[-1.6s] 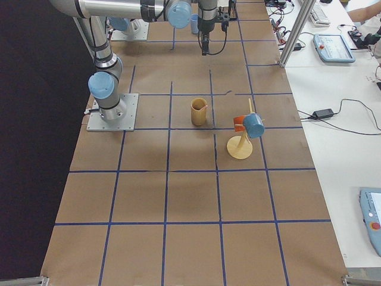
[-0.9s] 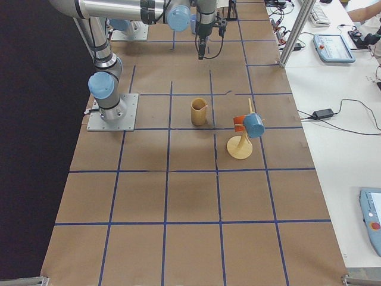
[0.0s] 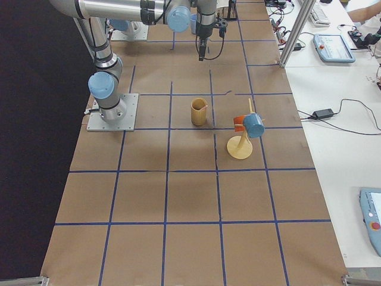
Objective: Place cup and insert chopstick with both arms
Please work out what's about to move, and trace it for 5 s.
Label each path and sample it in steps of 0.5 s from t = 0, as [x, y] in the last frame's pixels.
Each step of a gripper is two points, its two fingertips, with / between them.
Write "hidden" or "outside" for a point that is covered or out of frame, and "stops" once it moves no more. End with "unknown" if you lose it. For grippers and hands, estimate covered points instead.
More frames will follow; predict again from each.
light blue cup: [195, 24] [195, 24] [195, 24] [195, 24] [195, 24] [195, 24] [196, 24] [197, 25] [200, 34] [203, 44] [206, 52]
robot's left gripper: outside outside outside/[201, 3] [201, 7]/[200, 14] [197, 15]/[197, 22] [194, 19]/[193, 26] [194, 23]/[193, 27] [196, 24]/[196, 24] [201, 28]/[201, 28] [205, 41]/[205, 42] [207, 51]/[207, 52]
robot's right gripper: [202, 49]/[201, 61] [203, 55]/[205, 68] [201, 71]/[211, 85] [191, 91]/[207, 100] [193, 97]/[211, 101] [195, 100]/[213, 101] [193, 107]/[211, 106] [191, 110]/[208, 110] [193, 110]/[206, 111] [194, 110]/[204, 110] [197, 110]/[203, 110]

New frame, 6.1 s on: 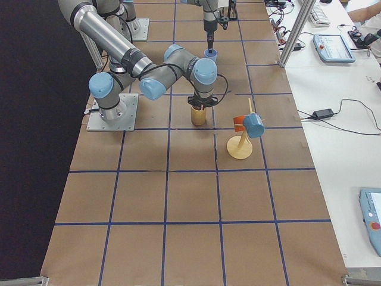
pink chopstick: [200, 112] [204, 107] [208, 102] [211, 86] [214, 65] [215, 50] [213, 42] [212, 43] [211, 46] [210, 50] [209, 55]
robot's left gripper: [211, 48]/[211, 53] [209, 22]/[207, 30] outside/[204, 5] outside outside stops
robot's right gripper: [201, 109]/[203, 109] [205, 105]/[207, 106] [209, 98]/[211, 98] [212, 80]/[214, 80] [213, 56]/[215, 57] [213, 38]/[215, 39] [209, 33]/[211, 34] [208, 34]/[210, 34] [208, 38]/[209, 38] [206, 41]/[207, 42] [206, 43]/[209, 44]

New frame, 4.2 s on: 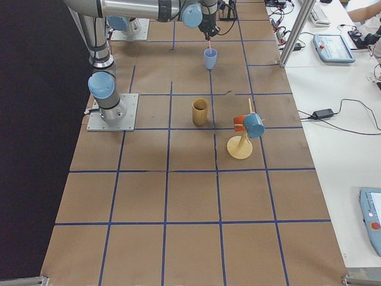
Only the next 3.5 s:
pink chopstick: [210, 48] [210, 52] [209, 57] stops
robot's right gripper: [207, 39]/[208, 40] [206, 42]/[207, 43] [205, 42]/[210, 45] [207, 36]/[220, 43] [209, 37]/[217, 48] [204, 36]/[204, 49] [200, 33]/[199, 46] [199, 36]/[198, 48]

